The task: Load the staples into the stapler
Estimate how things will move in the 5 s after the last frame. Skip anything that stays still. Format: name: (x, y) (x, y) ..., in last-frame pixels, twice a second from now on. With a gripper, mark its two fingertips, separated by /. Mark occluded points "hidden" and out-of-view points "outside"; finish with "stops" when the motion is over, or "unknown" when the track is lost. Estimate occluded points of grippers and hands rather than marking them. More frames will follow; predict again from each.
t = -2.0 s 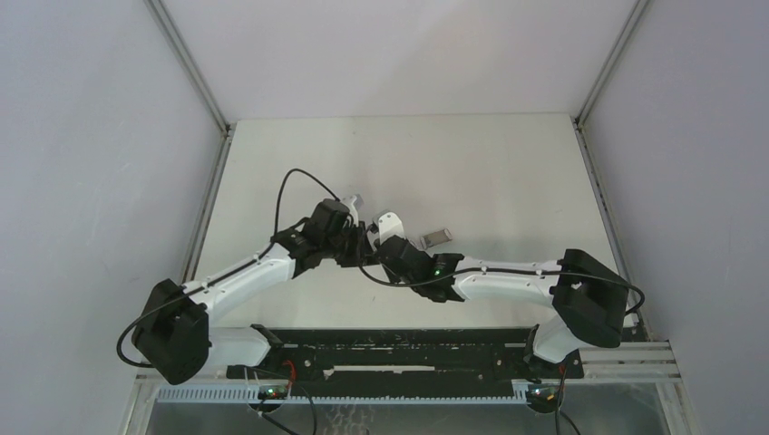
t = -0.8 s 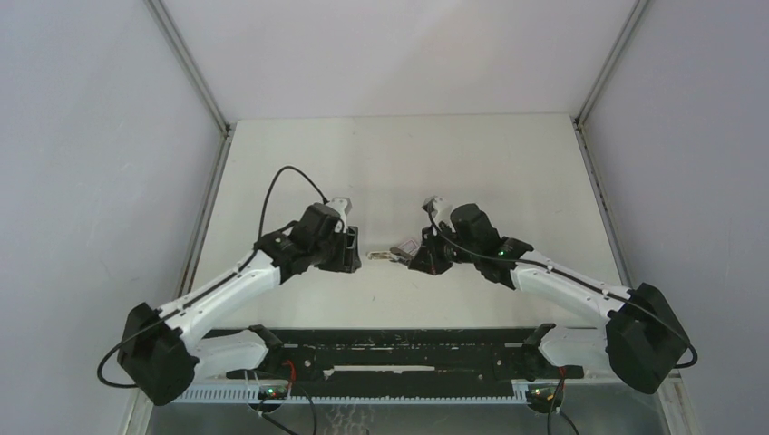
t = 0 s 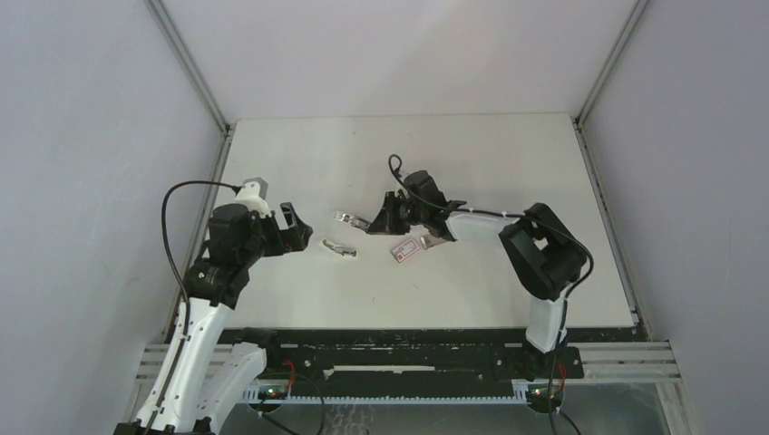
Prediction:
robot's left gripper: (278, 233)/(309, 229) (275, 232)/(307, 229) (274, 232)/(306, 230) (266, 230)/(300, 227) (262, 224)/(296, 220) stops
robot's right gripper: (368, 231)/(369, 232) (360, 236)/(361, 236) (364, 234)/(371, 236) (384, 232)/(396, 234) (421, 226)/(431, 224) (429, 236)/(435, 234) (428, 239)/(431, 239) (436, 235)/(436, 235) (433, 232)/(437, 231) (430, 240)/(435, 239) (428, 242)/(434, 241)

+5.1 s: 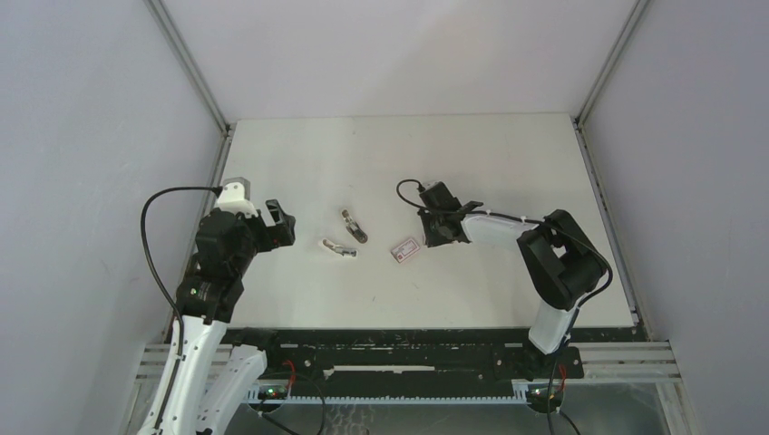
robot's left gripper: (258, 222)/(292, 217) (258, 222)/(292, 217) (266, 220)/(299, 217) (266, 219)/(298, 217) (265, 219)/(298, 217) (265, 219)/(298, 217) (284, 220)/(313, 220) (383, 256)/(406, 258) (425, 261)/(443, 260) (427, 263)/(441, 263) (428, 265)/(435, 265)
robot's right gripper: (428, 242)/(432, 241) (432, 232)/(434, 232) (421, 241)/(423, 240) (416, 271)/(418, 270) (429, 270)/(432, 269) (435, 270)/(438, 266) (423, 265)/(431, 259) (466, 244)/(479, 244) (477, 238)/(490, 241) stops

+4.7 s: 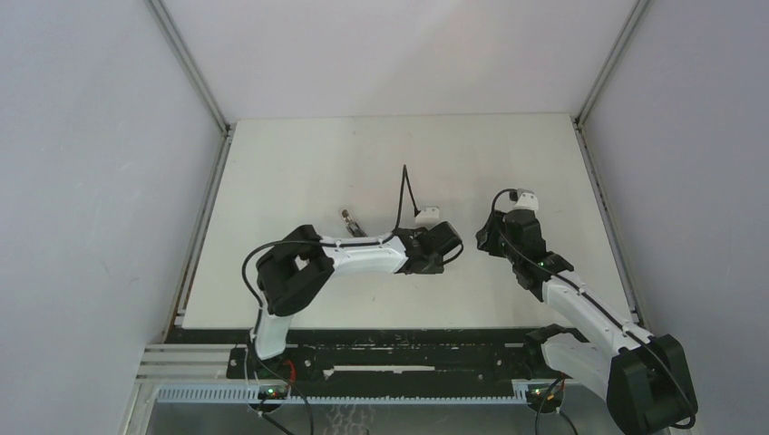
robot's left gripper: (426, 265)/(436, 265) (429, 264)/(433, 264) (428, 264)/(430, 264) (417, 252)/(419, 252) (422, 246)/(423, 246) (424, 250)/(424, 251) (424, 251)/(425, 251) (424, 249)/(424, 250) (421, 249)/(424, 251) (394, 242)/(404, 244) (322, 218)/(340, 220)
robot's right gripper: (478, 234)/(491, 236) (478, 234)/(490, 236) (476, 234)/(488, 237) (454, 238)/(465, 236) (437, 256)/(439, 249) (429, 262)/(427, 254) (422, 260)/(420, 255) (420, 258)/(420, 256) (419, 258)/(419, 257) (420, 264)/(420, 263) (432, 283)/(434, 283)

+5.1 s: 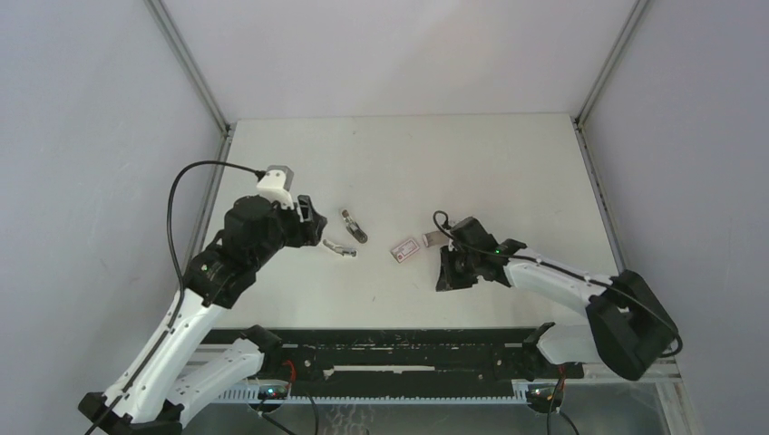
white stapler: (339, 249) (339, 249) (339, 249) (339, 249) (339, 249) (339, 249) (339, 249) (339, 249) (339, 249) (343, 249) (357, 252)
robot's left gripper: (301, 216)/(324, 218) (272, 216)/(299, 217) (275, 218)/(302, 220) (276, 220)/(303, 221) (277, 220)/(304, 221) (278, 220)/(304, 222) (286, 223)/(311, 223) (310, 248)/(334, 242) (317, 238)/(331, 233) (324, 247)/(331, 244) (350, 246)/(354, 246)
robot's right gripper: (437, 289)/(440, 288) (436, 291)/(440, 289) (435, 287)/(444, 284) (434, 285)/(442, 283) (433, 284)/(440, 283) (434, 282)/(438, 281) (434, 279)/(437, 278) (422, 257)/(425, 256) (416, 247)/(419, 246) (413, 248)/(416, 247) (399, 250)/(401, 248)

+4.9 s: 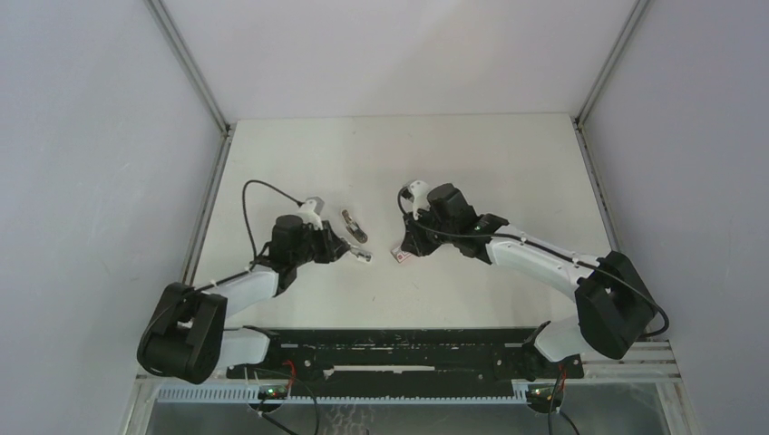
white stapler: (356, 251) (365, 256) (375, 261) (383, 266) stops
robot's left gripper: (345, 246)/(349, 246) (376, 258)/(380, 259) (378, 258)/(381, 260) (378, 258)/(381, 260) (378, 259)/(382, 260) (378, 259)/(382, 261) (379, 259)/(382, 261) (372, 259)/(384, 263) (330, 219)/(354, 224) (298, 229)/(326, 227) (297, 230)/(325, 228)
robot's right gripper: (402, 248)/(404, 246) (390, 268)/(393, 265) (390, 271)/(392, 268) (390, 273)/(393, 271) (389, 272)/(391, 270) (388, 272)/(391, 269) (387, 275)/(394, 267) (400, 255)/(410, 247) (431, 231)/(439, 229) (434, 234)/(439, 234) (431, 236)/(435, 237)

